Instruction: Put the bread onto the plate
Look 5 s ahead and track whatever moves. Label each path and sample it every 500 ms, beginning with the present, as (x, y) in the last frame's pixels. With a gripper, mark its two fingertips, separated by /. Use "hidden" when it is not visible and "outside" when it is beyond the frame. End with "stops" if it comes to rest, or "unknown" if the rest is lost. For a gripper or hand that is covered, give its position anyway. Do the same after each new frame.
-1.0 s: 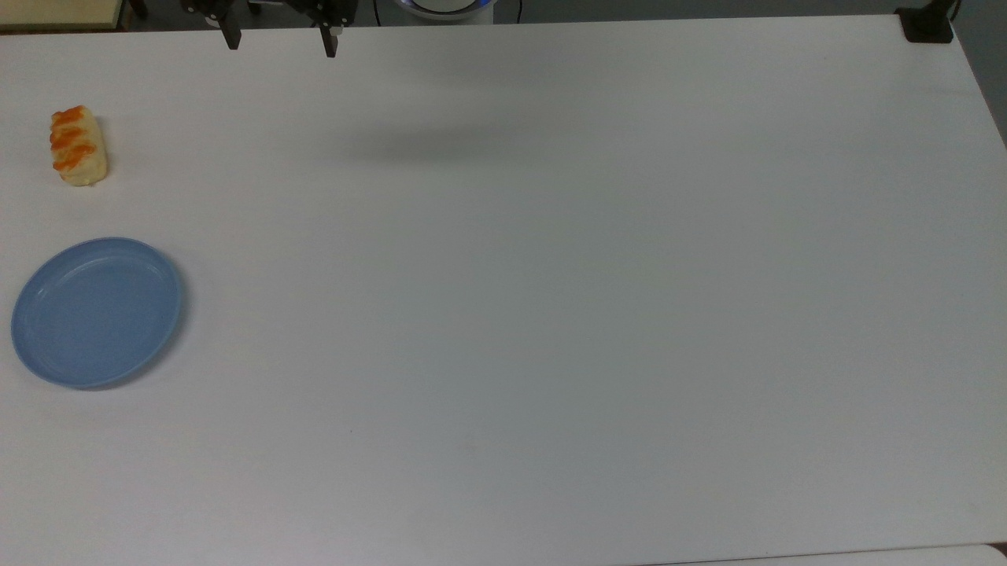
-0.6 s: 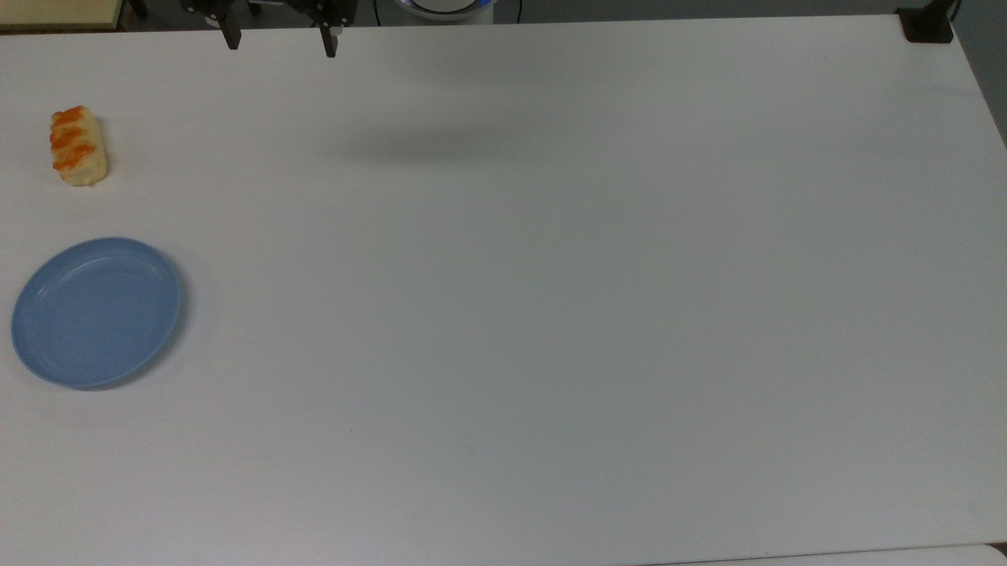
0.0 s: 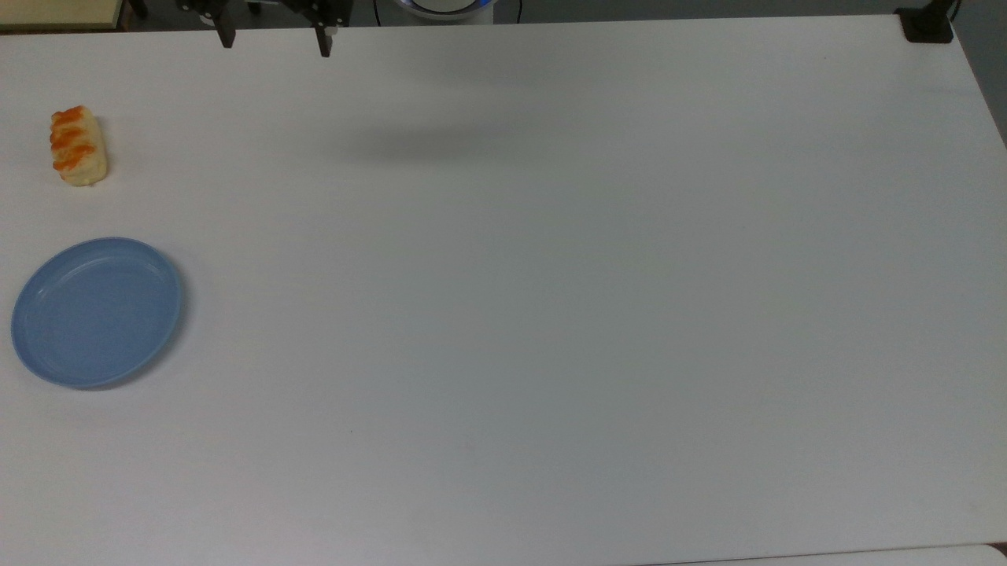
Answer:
toy bread: (79, 146) (79, 146) (79, 146) (79, 146) (73, 147) (68, 161) (73, 189) (90, 262) (97, 313) stops
gripper: (232, 45)/(319, 54) (134, 31)/(220, 44) (28, 68)/(109, 60) (31, 153)/(104, 147) (24, 146)/(94, 143) (56, 154)/(80, 154) (68, 181)/(82, 183) (83, 248)/(96, 252) (92, 310)/(104, 314) (68, 299)/(111, 315) (19, 216)/(88, 244)

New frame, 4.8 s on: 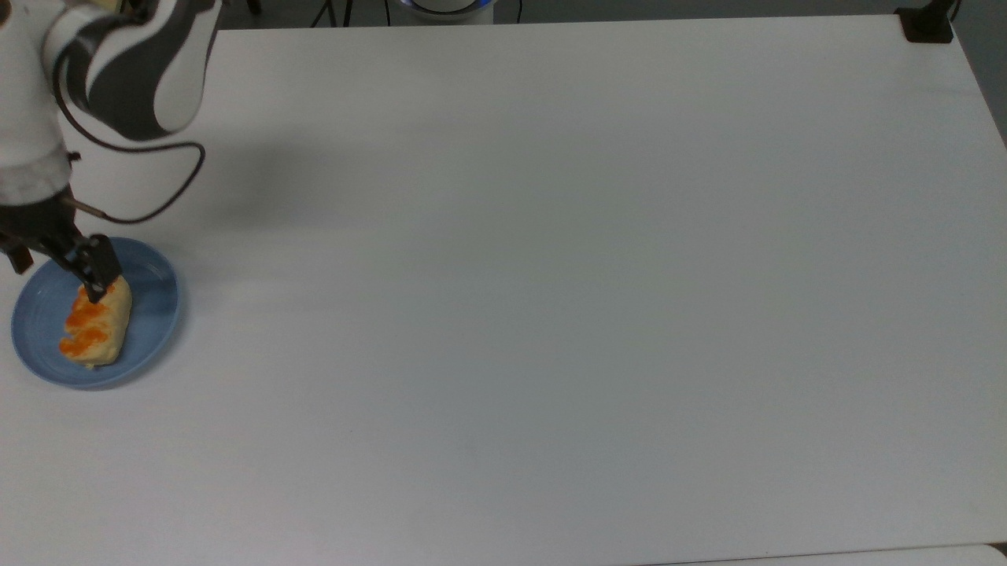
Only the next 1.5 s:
gripper: (29, 271)/(95, 298) (54, 96)/(126, 124) outside/(277, 11) (266, 19)/(353, 21)

